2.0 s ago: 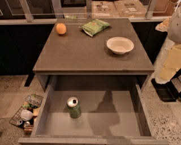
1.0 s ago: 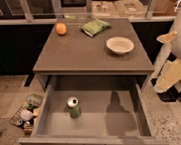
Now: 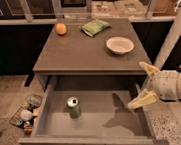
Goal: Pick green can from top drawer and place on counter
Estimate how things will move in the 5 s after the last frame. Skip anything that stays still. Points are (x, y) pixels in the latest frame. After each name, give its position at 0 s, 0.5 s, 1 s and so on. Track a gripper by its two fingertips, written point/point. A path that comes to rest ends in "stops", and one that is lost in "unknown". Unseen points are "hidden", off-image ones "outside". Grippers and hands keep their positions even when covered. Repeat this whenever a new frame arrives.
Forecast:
robot gripper: (140, 63)/(128, 106) (137, 65)/(125, 107) (127, 70)/(117, 110) (114, 78)/(104, 118) (102, 84)/(92, 123) (95, 87)/(85, 123) (89, 87)/(79, 122) (85, 86)/(74, 121) (81, 88)/(71, 118) (78, 92)/(70, 114) (75, 96)/(69, 110)

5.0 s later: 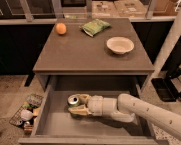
green soda can: (75, 106) (74, 107) (74, 107) (71, 103) (68, 96) (62, 81) (57, 61) (52, 46) (51, 38) (59, 38) (67, 42)
robot gripper: (75, 96)/(69, 110) (74, 96)/(68, 110) (74, 96)/(68, 110) (71, 92)/(65, 106) (68, 84)/(60, 98) (63, 69)/(53, 83) (57, 48)/(47, 62) (54, 33)/(42, 46) (53, 25)/(42, 37) (62, 26)/(52, 37) (70, 31)/(61, 41)

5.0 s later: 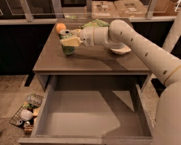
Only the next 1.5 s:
green soda can: (67, 42) (68, 44) (69, 46) (69, 46)
robot gripper: (70, 31)/(61, 41) (71, 33)/(62, 43) (72, 35)/(63, 45) (74, 33)/(63, 52)

